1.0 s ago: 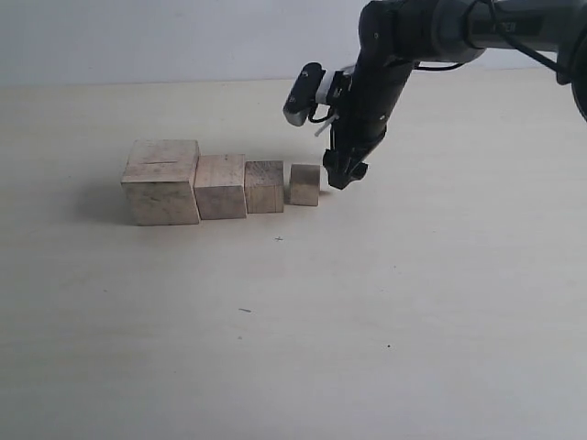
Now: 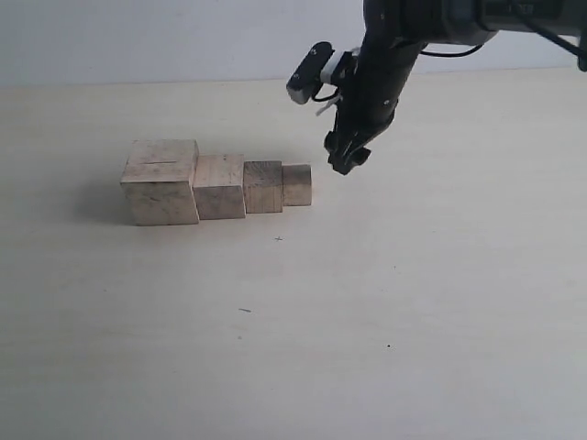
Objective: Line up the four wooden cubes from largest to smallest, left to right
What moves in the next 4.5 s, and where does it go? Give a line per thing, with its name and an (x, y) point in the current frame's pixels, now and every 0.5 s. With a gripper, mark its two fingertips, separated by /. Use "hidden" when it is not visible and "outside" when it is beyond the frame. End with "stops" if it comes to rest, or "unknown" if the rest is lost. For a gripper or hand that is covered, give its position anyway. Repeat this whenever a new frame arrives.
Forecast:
robot's right gripper: (340, 172)/(362, 136) (340, 160)/(341, 160) (389, 115)/(389, 115) (431, 30)/(432, 30) outside outside outside outside stops

